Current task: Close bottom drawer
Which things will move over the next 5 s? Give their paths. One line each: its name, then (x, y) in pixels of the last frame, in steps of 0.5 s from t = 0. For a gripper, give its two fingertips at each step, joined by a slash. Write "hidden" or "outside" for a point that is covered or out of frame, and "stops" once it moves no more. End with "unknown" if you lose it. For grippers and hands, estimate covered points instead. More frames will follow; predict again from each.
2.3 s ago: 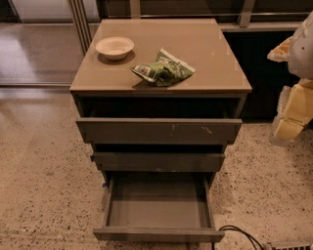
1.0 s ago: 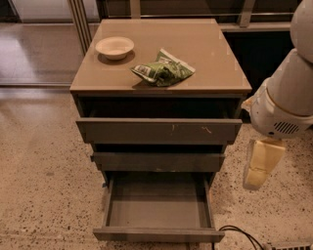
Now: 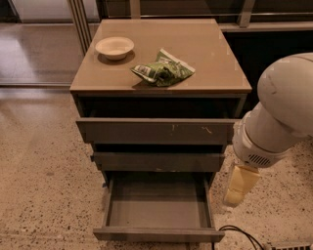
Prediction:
robot gripper with yellow fingers: (229, 204)/(234, 126) (222, 214)/(229, 144) (204, 228)/(213, 168) (196, 237)/(208, 181) (187, 244)/(202, 191) (176, 248)/(196, 200) (165, 248)/(188, 210) (165, 248)/(187, 211) (162, 248)/(185, 215) (163, 248)/(184, 220) (163, 248)/(182, 225)

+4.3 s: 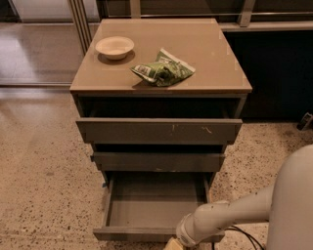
gray drawer: (159, 206) (159, 206) (159, 206) (159, 206) (159, 206) (159, 206) (159, 203) (159, 200) (159, 200) (159, 191) (159, 191)
robot gripper with yellow fingers: (162, 248)/(184, 219) (163, 248)/(183, 223) (162, 248)/(181, 231) (160, 248)/(179, 240) (157, 248)/(177, 248) (153, 248)/(172, 242) (150, 248)/(170, 236) (149, 248)/(169, 232) (148, 248)/(168, 232) (141, 248)/(162, 220) (141, 245)/(161, 218)

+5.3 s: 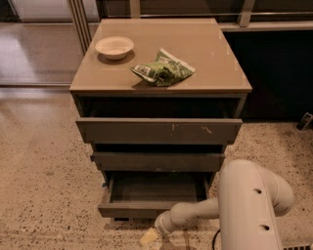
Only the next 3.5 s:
gray drawer: (159, 191) (159, 189) (159, 185) (159, 182) (159, 180) (159, 177) (159, 175) (159, 173)
robot gripper with yellow fingers: (140, 243)/(161, 216) (139, 237)/(159, 211) (138, 230)/(158, 204) (138, 226)/(159, 198) (138, 222)/(158, 195) (137, 217)/(157, 190) (134, 212)/(156, 186) (133, 210)/(156, 184)

